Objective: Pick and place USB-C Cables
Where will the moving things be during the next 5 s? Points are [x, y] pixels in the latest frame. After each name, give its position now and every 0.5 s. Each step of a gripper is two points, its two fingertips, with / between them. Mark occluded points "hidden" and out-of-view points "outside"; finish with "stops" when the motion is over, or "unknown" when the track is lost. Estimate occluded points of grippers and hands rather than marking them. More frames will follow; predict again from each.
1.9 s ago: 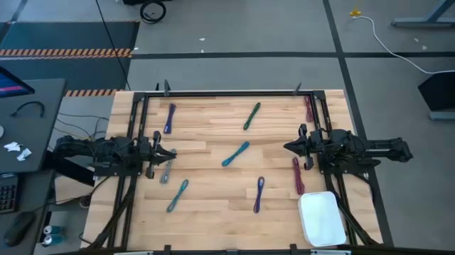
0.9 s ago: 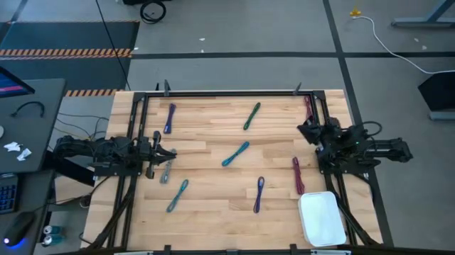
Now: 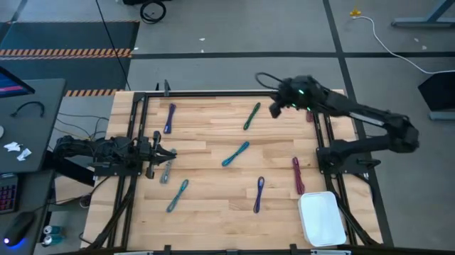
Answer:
green coiled cable: [252, 116] [252, 116] [252, 115] [252, 111] [252, 106] [265, 144] [285, 209] [314, 225] [325, 217] [323, 216] [321, 218]
robot's right gripper: [267, 95]/[267, 94] [253, 104]/[255, 97] [253, 118]/[252, 111] [255, 121]/[254, 118] [253, 113]/[253, 112] [261, 146]/[261, 145] [290, 225]/[291, 225] [324, 230]/[325, 230] [329, 221]/[330, 220] [323, 218]/[325, 218] [322, 224]/[329, 222]

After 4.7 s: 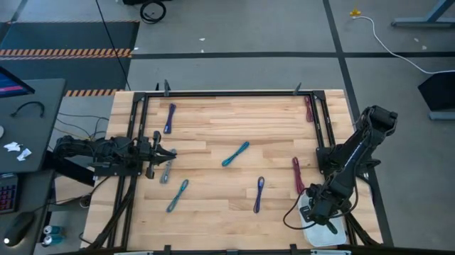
maroon coiled cable: [299, 176] [299, 176] [299, 176] [299, 176] [298, 176] [293, 170] [303, 183] [324, 212] [329, 218] stops
robot's right gripper: [323, 219]/[325, 218] [320, 227]/[328, 224] [286, 172]/[290, 170] [298, 169]/[306, 166] [294, 174]/[301, 170] [294, 165]/[294, 164] [293, 190]/[294, 190] [323, 213]/[324, 212] [325, 214]/[327, 214] [325, 216]/[331, 214] [323, 218]/[328, 216]

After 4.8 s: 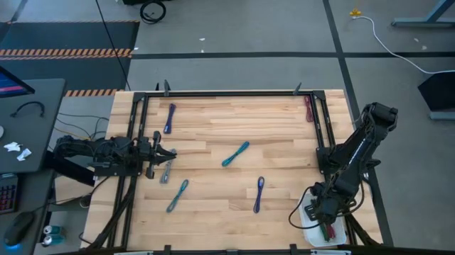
robot's right gripper: [326, 217]/[331, 216] [304, 216]/[309, 214] [260, 168]/[262, 163] [270, 125]/[274, 123] [296, 118]/[300, 116] [307, 120]/[312, 118] [311, 117]/[311, 117] [301, 119]/[301, 119] [311, 113]/[311, 113] [311, 121]/[311, 121] [298, 125]/[298, 125]

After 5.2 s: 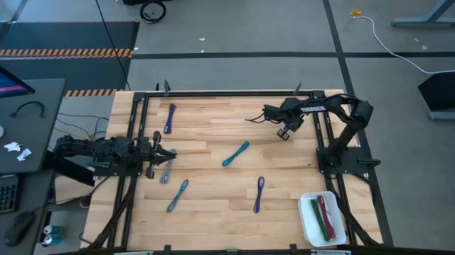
maroon coiled cable: hidden [290, 115] [287, 118] [285, 121] [285, 137] [292, 172] [311, 197] [324, 219] [315, 220] [310, 216] [311, 218]
robot's right gripper: [297, 126]/[297, 125] [286, 120]/[292, 117] [287, 125]/[293, 122] [289, 121]/[289, 121] [287, 138]/[287, 138] [298, 189]/[298, 189] [316, 240]/[316, 240] [333, 222]/[333, 221] [324, 224]/[325, 224] [319, 223]/[321, 222] [315, 220]/[320, 219]

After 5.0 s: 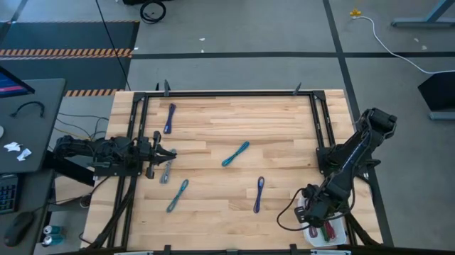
dark blue coiled cable: [259, 195] [259, 195] [259, 195] [259, 195] hidden hidden [259, 195] [259, 195] [259, 195] [276, 214] [295, 214]
robot's right gripper: [315, 220]/[320, 219] [298, 217]/[301, 213] [265, 202]/[267, 195] [245, 220]/[245, 212] [236, 213]/[235, 204] [242, 188]/[247, 176] [252, 189]/[260, 184] [257, 191]/[266, 187] [260, 191]/[266, 188] [266, 195]/[267, 195] [306, 215]/[306, 215]

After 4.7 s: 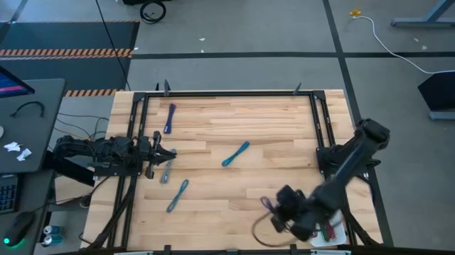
dark blue coiled cable: [276, 214] [308, 214] [323, 215] [324, 217] hidden hidden [325, 218] [325, 218] [325, 218] [325, 218] hidden
dark blue coiled cable: [170, 118] [170, 118] [170, 118] [170, 118] [170, 118] [170, 118] [170, 118] [170, 118] [170, 118] [170, 118] [176, 126]
robot's left gripper: [176, 155]/[176, 157] [176, 155]/[176, 157] [176, 155]/[176, 157] [176, 155]/[176, 157] [176, 155]/[176, 157] [168, 143]/[168, 144] [174, 117]/[174, 118] [167, 106]/[171, 108] [160, 118]/[171, 122] [167, 124]/[171, 126] [176, 131]/[176, 131]
robot's right gripper: [272, 210]/[273, 210] [316, 214]/[317, 213] [329, 210]/[330, 210] [326, 212]/[328, 211] [324, 215]/[332, 212] [285, 206]/[288, 199] [265, 194]/[268, 188] [260, 196]/[262, 189] [260, 196]/[262, 189] [261, 198]/[263, 191] [267, 201]/[269, 194]

